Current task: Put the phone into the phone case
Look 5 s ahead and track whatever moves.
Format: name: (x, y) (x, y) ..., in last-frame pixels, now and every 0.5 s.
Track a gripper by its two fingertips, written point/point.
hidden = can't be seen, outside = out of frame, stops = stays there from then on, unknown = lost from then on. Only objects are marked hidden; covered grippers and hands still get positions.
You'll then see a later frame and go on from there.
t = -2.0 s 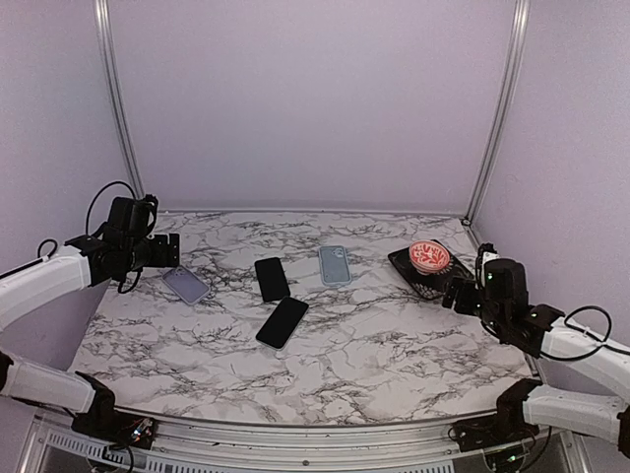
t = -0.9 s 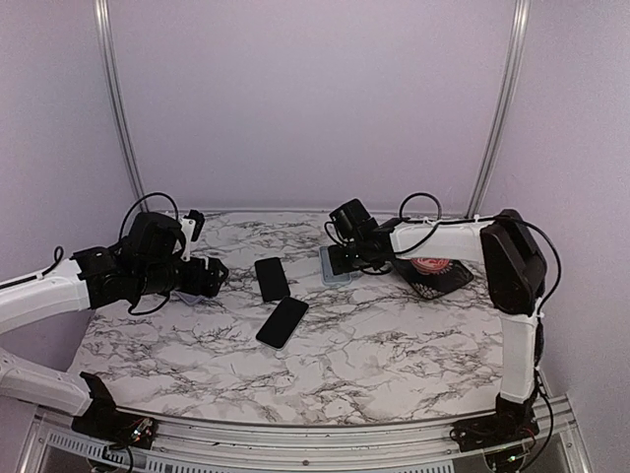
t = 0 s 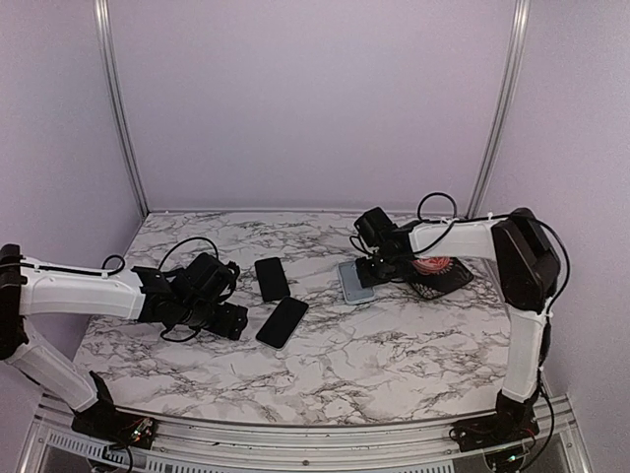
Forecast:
light blue phone case: (355, 282) (395, 343) stops
black phone with silver edge: (282, 322) (282, 322) (282, 322) (323, 328) (324, 328) (324, 328) (324, 328) (323, 329) (334, 321) (391, 331) (397, 335)
robot's left gripper: (214, 313)/(246, 324) (217, 318)/(241, 328) (239, 316)/(257, 326) (298, 332)/(312, 345) (239, 288)/(266, 297) (214, 294)/(248, 304) (215, 297)/(248, 307) (215, 299)/(249, 309) stops
robot's right gripper: (369, 279)/(370, 279) (407, 339)/(409, 338) (379, 304)/(392, 301) (369, 308)/(383, 305) (321, 309)/(353, 294) (301, 335)/(328, 312) (309, 339)/(332, 319) (313, 341)/(332, 324) (318, 322)/(341, 307) (386, 330)/(413, 321) (381, 339)/(408, 333)

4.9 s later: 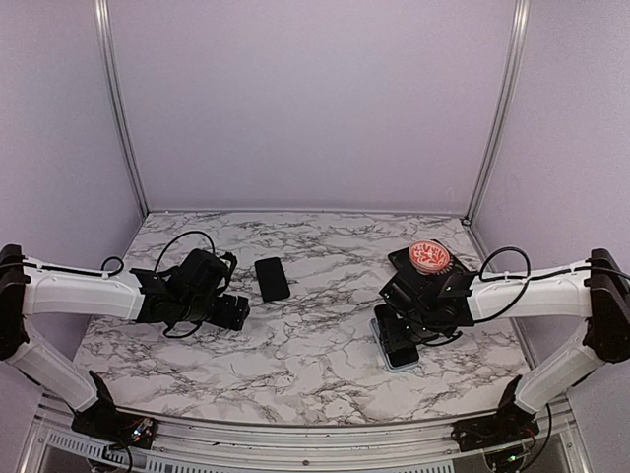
light blue phone case: (395, 343) (395, 343) (395, 343) (395, 343) (395, 343) (393, 343) (390, 340) (379, 322) (373, 310) (349, 317) (322, 300)
black phone with silver edge: (397, 335) (396, 336) (396, 339) (395, 342) (395, 342) (394, 341) (391, 338) (380, 321) (374, 309) (350, 318) (323, 303)
robot's left gripper: (215, 302)/(248, 312) (215, 302)/(249, 312) (215, 302)/(248, 312) (215, 302)/(248, 312) (214, 303)/(247, 313) (237, 287)/(271, 299) (322, 307)/(350, 302) (354, 300)/(372, 293) (366, 293)/(367, 293) (335, 312)/(337, 313) (331, 289)/(333, 292)
robot's right gripper: (382, 339)/(409, 333) (381, 339)/(409, 332) (381, 342)/(409, 335) (376, 352)/(410, 341) (381, 360)/(417, 347) (383, 357)/(408, 346) (381, 355)/(407, 345) (362, 333)/(387, 325) (358, 324)/(384, 315) (363, 303)/(388, 283) (343, 292)/(345, 250)

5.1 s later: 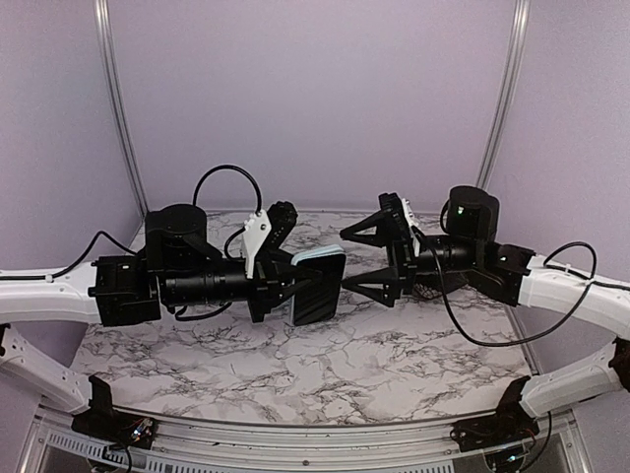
light blue phone case: (317, 284) (301, 290) (309, 281) (315, 285) (321, 293) (323, 292) (336, 276) (334, 270) (331, 264) stops
black phone with silver edge: (318, 288) (302, 294) (310, 285) (315, 289) (321, 297) (323, 296) (336, 280) (334, 273) (331, 267) stops
robot's left gripper: (319, 272)/(320, 276) (304, 279)/(305, 283) (313, 271)/(314, 275) (315, 269)/(316, 274) (322, 282)/(323, 286) (315, 268)/(322, 296) (318, 299)/(319, 302) (319, 296)/(320, 300) (319, 292)/(321, 296) stops
robot's right gripper: (342, 285)/(340, 237) (333, 308)/(323, 257) (319, 297)/(317, 290) (330, 313)/(319, 270) (335, 286)/(331, 272) (339, 283)/(337, 278) (352, 269)/(350, 263) (345, 302)/(335, 258) (330, 299)/(329, 295) (333, 300)/(332, 297) (347, 301)/(341, 264)

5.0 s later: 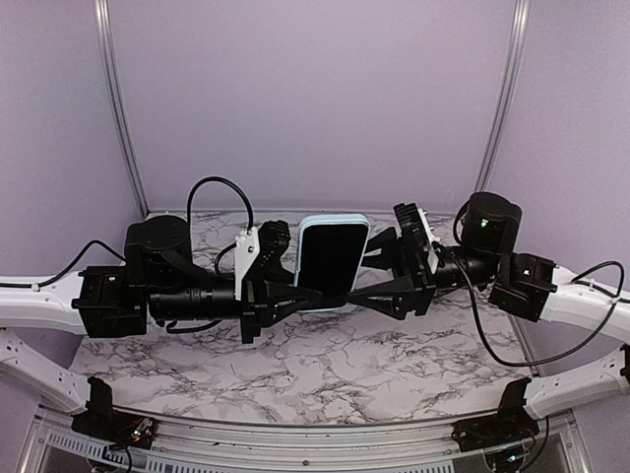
light blue phone case: (331, 262) (332, 263) (327, 278) (327, 285) (328, 301) (323, 304) (329, 291) (350, 287) (367, 305) (368, 310) (368, 310)
black phone with silver edge: (331, 265) (332, 266) (327, 281) (327, 288) (328, 303) (323, 305) (329, 292) (350, 287) (367, 304) (368, 309) (368, 309)
robot's left gripper: (320, 290)/(321, 295) (320, 288)/(323, 297) (317, 260)/(319, 267) (282, 215)/(316, 260) (265, 229)/(294, 263) (329, 272)/(335, 293) (332, 269)/(336, 282) (224, 201)/(265, 212) (209, 244)/(249, 250) (200, 264)/(237, 266) (178, 285)/(213, 285)
robot's right gripper: (348, 298)/(341, 261) (343, 270)/(342, 266) (339, 285)/(338, 280) (340, 268)/(340, 264) (339, 303)/(339, 300) (333, 307)/(332, 303) (333, 305)/(332, 301) (365, 281)/(367, 280) (371, 299)/(373, 299) (375, 297)/(383, 297) (311, 272)/(344, 258)

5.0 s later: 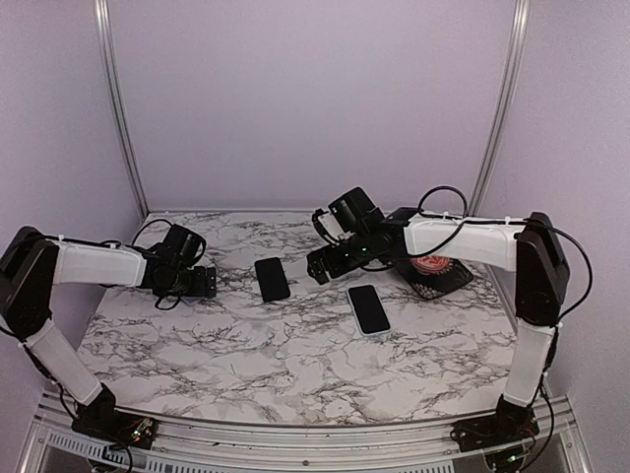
lavender phone case: (186, 285) hidden hidden hidden (208, 292) hidden hidden (260, 355) (277, 351) (311, 343) (327, 342)
robot's left gripper: (178, 285)/(213, 285) (185, 287)/(210, 290) (194, 293)/(214, 296) (203, 299)/(212, 300) (213, 311)/(217, 312) (244, 338)/(246, 339) (319, 387)/(320, 389) (278, 324)/(289, 333) (198, 346)/(210, 350) (219, 340)/(231, 344) (223, 317)/(234, 320)
robot's right gripper: (311, 272)/(344, 258) (262, 283)/(294, 269) (255, 289)/(285, 276) (270, 298)/(295, 285) (291, 308)/(316, 295) (315, 307)/(340, 294) (333, 281)/(360, 270) (311, 302)/(334, 290) (265, 350)/(277, 341) (310, 335)/(310, 335) (318, 318)/(342, 305)

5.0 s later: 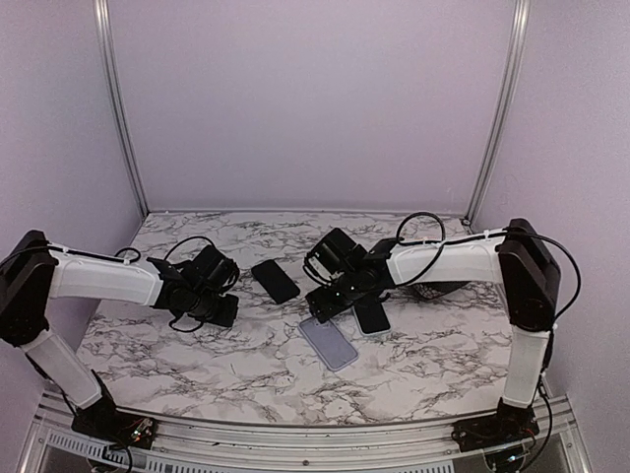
all-black phone: (276, 281) (276, 281) (276, 281) (292, 303) (311, 325) (313, 332) (309, 324) (321, 311) (364, 342) (366, 357) (370, 365)
lavender phone case: (328, 342) (328, 342) (328, 342) (341, 351) (358, 362) (367, 369) stops
robot's left gripper: (223, 313)/(234, 315) (217, 287)/(237, 288) (217, 296)/(237, 297) (216, 296)/(236, 297) (215, 299)/(234, 300) (212, 299)/(232, 300) (211, 296)/(230, 297) (214, 297)/(234, 299) (244, 298)/(265, 302) (243, 302)/(263, 306) (243, 304)/(263, 309)
robot's right gripper: (312, 311)/(338, 298) (257, 276)/(287, 259) (260, 289)/(286, 274) (275, 306)/(296, 292) (308, 338)/(328, 319) (301, 342)/(321, 321) (295, 338)/(313, 320) (306, 307)/(326, 289) (356, 357)/(377, 338) (352, 363)/(375, 345) (356, 370)/(378, 352)

